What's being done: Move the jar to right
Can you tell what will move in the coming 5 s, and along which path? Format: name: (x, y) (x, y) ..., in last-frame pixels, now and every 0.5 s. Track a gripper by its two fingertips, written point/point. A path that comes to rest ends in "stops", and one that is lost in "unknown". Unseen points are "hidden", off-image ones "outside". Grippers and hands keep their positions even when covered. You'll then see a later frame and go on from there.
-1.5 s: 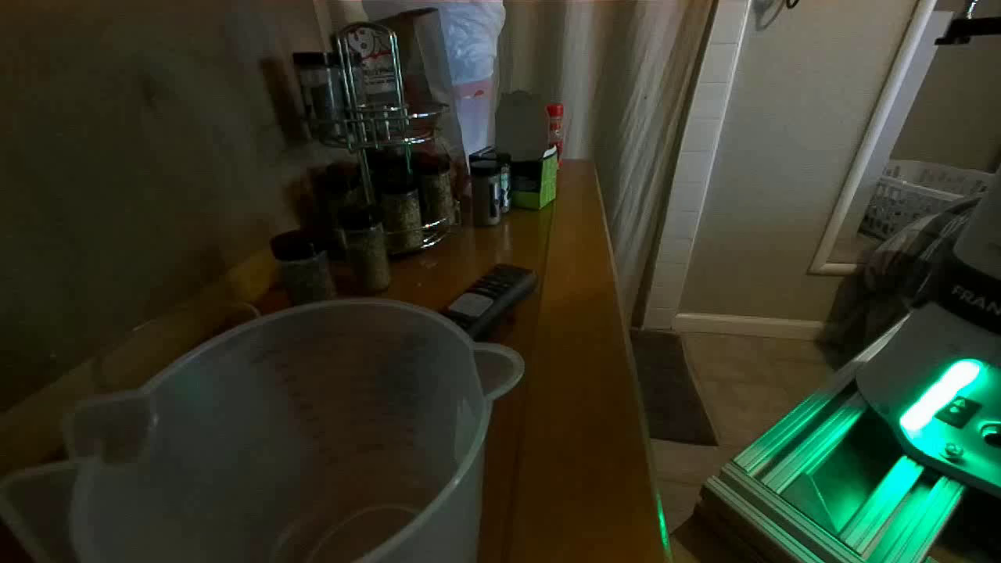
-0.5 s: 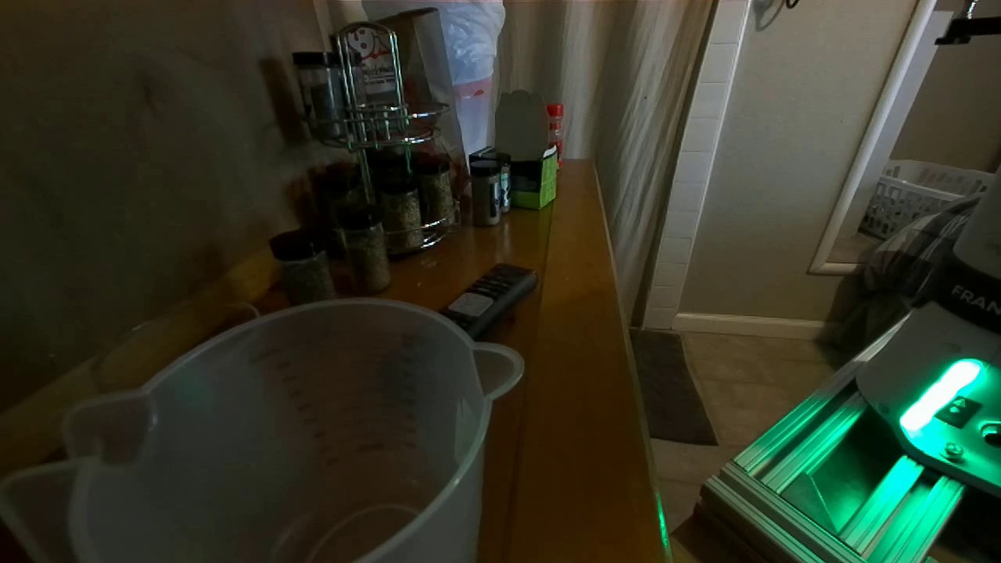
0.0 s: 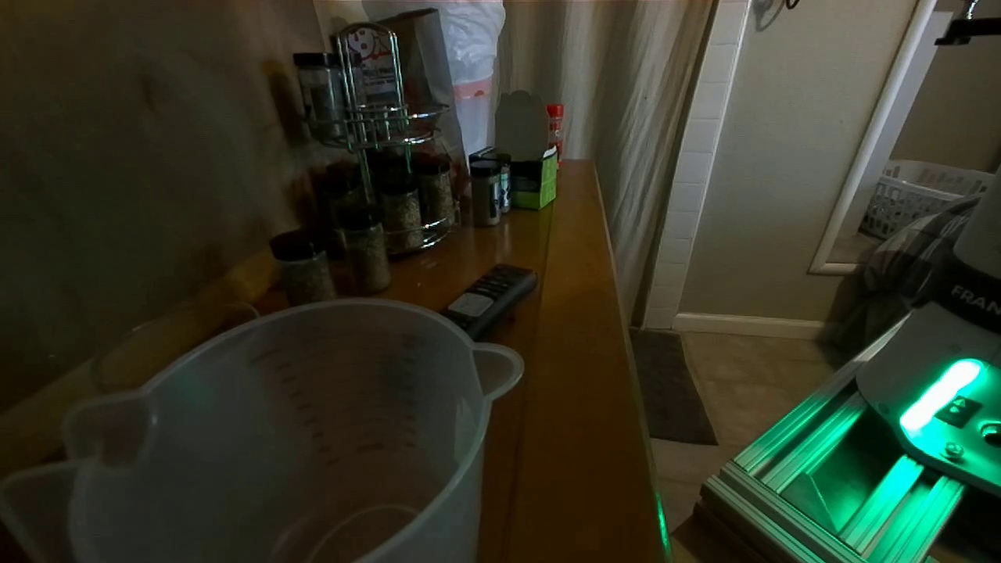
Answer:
gripper: outside outside outside outside outside outside outside outside outside outside (69, 47)/outside

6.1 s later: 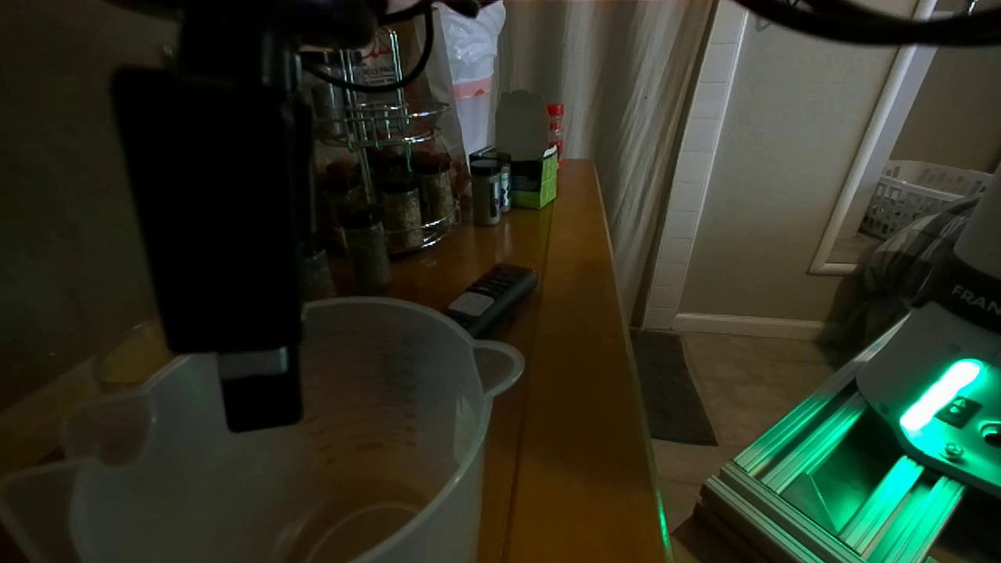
translucent plastic measuring jug: (291, 457) (273, 475) (235, 488) (228, 449) (222, 410) (246, 362) (269, 313) (324, 242) (381, 174) (396, 145) (416, 129)
clear drinking glass: (194, 413) (181, 416) (181, 416) hidden hidden hidden hidden hidden hidden (344, 260) (344, 260)
gripper: (283, 313)/(270, 411) (243, 362)/(228, 414) (251, 379)/(249, 384) (287, 385)/(285, 390) (307, 268)/(303, 270) (391, 208)/(388, 209) (363, 197)/(360, 197) (405, 165)/(402, 164) (449, 114)/(447, 113) (460, 95)/(457, 95) (462, 61)/(459, 60)

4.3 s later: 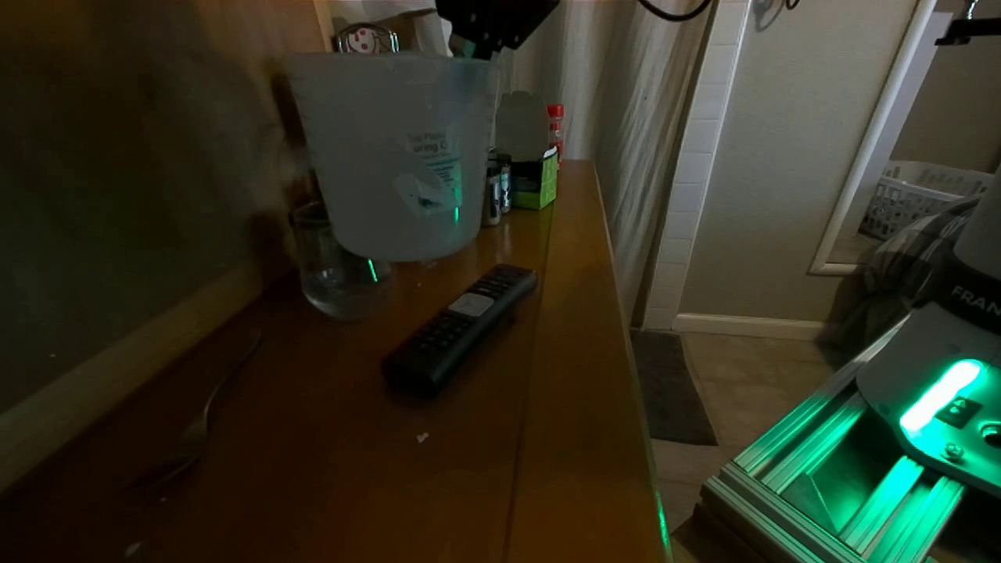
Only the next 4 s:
translucent plastic measuring jug: (396, 152) (396, 137) (443, 119) (494, 103) (534, 152) (539, 189) (519, 190) stops
gripper: (460, 95)/(458, 94) (460, 89)/(457, 88) (486, 47)/(483, 46) (536, 53)/(534, 52) (570, 90)/(568, 90) (581, 144)/(579, 144) (563, 150)/(561, 150) (550, 145)/(548, 145) (552, 146)/(549, 146)

